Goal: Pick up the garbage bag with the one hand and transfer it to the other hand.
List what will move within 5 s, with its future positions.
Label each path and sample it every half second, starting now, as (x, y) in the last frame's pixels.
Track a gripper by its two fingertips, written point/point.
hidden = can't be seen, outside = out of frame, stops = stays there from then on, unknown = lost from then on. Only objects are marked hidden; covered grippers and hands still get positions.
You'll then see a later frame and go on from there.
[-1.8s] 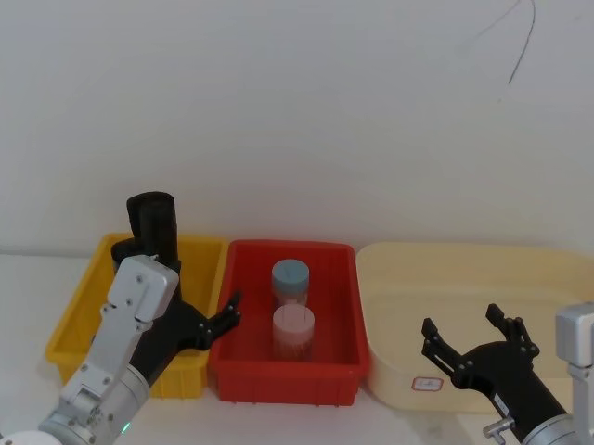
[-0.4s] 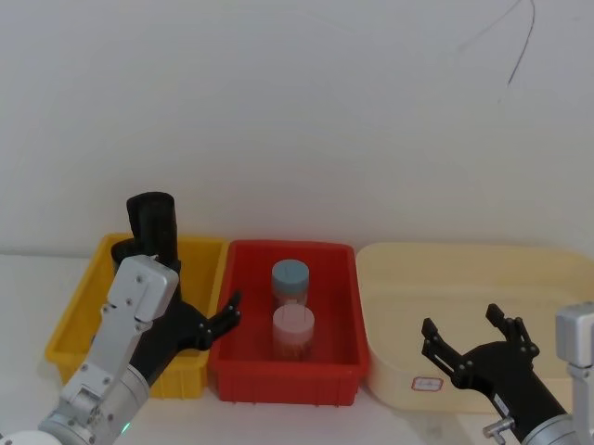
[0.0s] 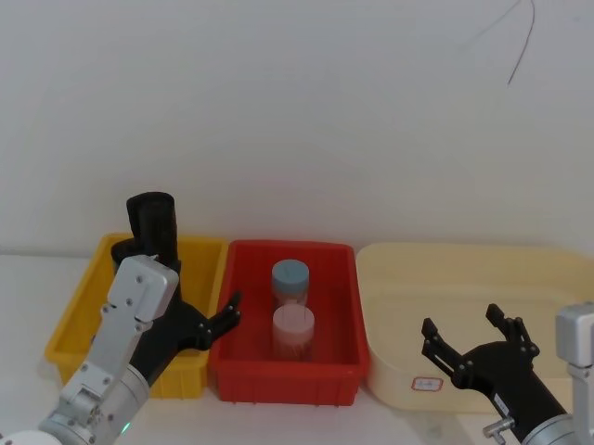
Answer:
black garbage bag roll: (140, 297) (140, 297) (140, 297) (140, 297) (140, 297) (140, 297) (140, 297) (140, 297) (146, 293) (156, 280) (178, 229)
left gripper: (175, 267)/(237, 295) (175, 267)/(237, 295) (170, 272)/(234, 300) (141, 281)/(208, 309) (92, 280)/(163, 305) (89, 274)/(156, 300) (99, 268)/(160, 296) (109, 263)/(164, 291) (121, 260)/(166, 281) (135, 248)/(173, 261) (156, 193)/(197, 201)

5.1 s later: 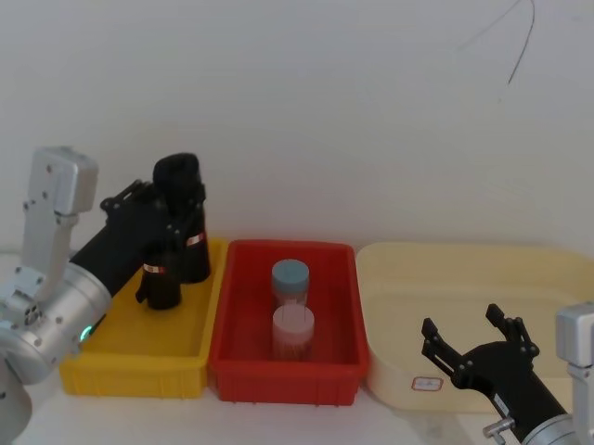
black garbage bag roll: (183, 219) (248, 211) (313, 239) (314, 242) (315, 244) (315, 245) (315, 245) (315, 245) (315, 245) (314, 245) (310, 248)
left gripper: (161, 183)/(201, 189) (226, 172)/(267, 183) (291, 195)/(322, 222) stops
right gripper: (428, 324)/(492, 309) (428, 324)/(492, 309) (426, 322)/(490, 307) (404, 320)/(466, 300) (383, 318)/(442, 294) (357, 319)/(409, 283) (330, 318)/(376, 270) (312, 303)/(360, 257) (293, 286)/(344, 253) (283, 282)/(332, 253) (285, 280)/(324, 259)

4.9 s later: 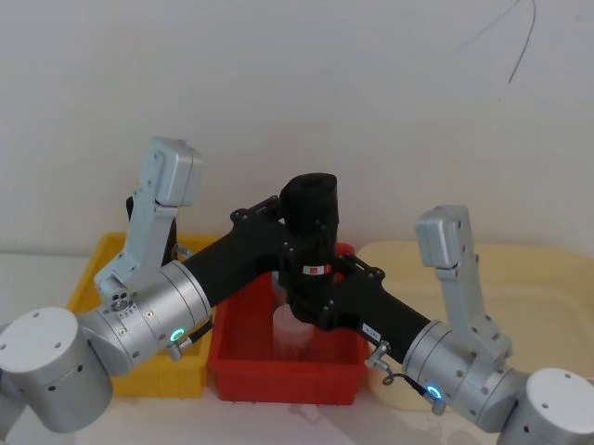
black garbage bag roll: (310, 248) (308, 248) (329, 243) (355, 235) (420, 231) (468, 266) (482, 310) (471, 311) stops
left gripper: (293, 199)/(324, 224) (293, 198)/(324, 224) (293, 195)/(332, 223) (292, 192)/(343, 222) stops
right gripper: (284, 280)/(325, 259) (287, 279)/(322, 259) (308, 271)/(342, 253) (333, 262)/(368, 247) (394, 248)/(433, 242) (448, 251)/(485, 244) (457, 261)/(510, 254) (455, 245)/(515, 239) (449, 209)/(512, 200) (433, 190)/(498, 177) (380, 242)/(439, 227)

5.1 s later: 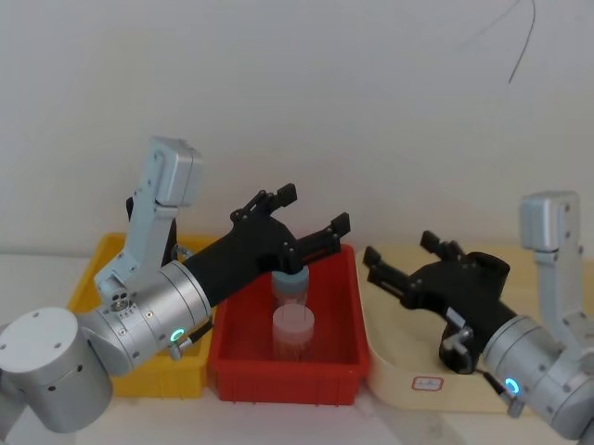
pink-lidded toothpick jar: (293, 334) (293, 334) (293, 334) (293, 334) (293, 334) (293, 334) (293, 334) (294, 333) (297, 331) (312, 317) (361, 267)
right gripper: (369, 253)/(427, 237) (339, 287)/(394, 268) (322, 309)/(374, 288) (306, 321)/(359, 298) (297, 324)/(349, 300) (287, 328)/(338, 303) (278, 331)/(328, 305) (274, 332)/(322, 308) (282, 329)/(318, 312) (298, 313)/(335, 298) (346, 259)/(388, 248)

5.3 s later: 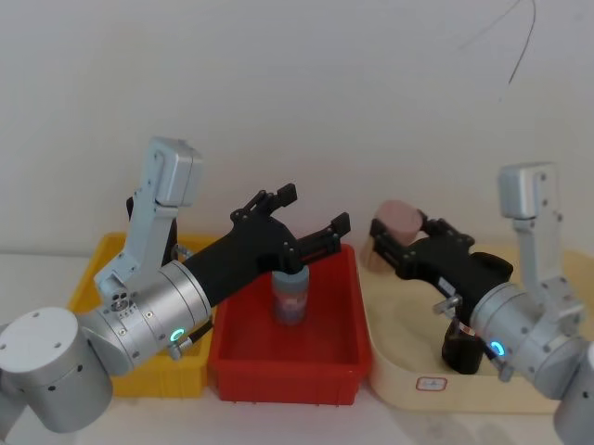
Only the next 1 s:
pink-lidded toothpick jar: (390, 236) (423, 253) (409, 309)
right gripper: (376, 226)/(420, 218) (409, 241)/(453, 233) (400, 267)/(454, 257)

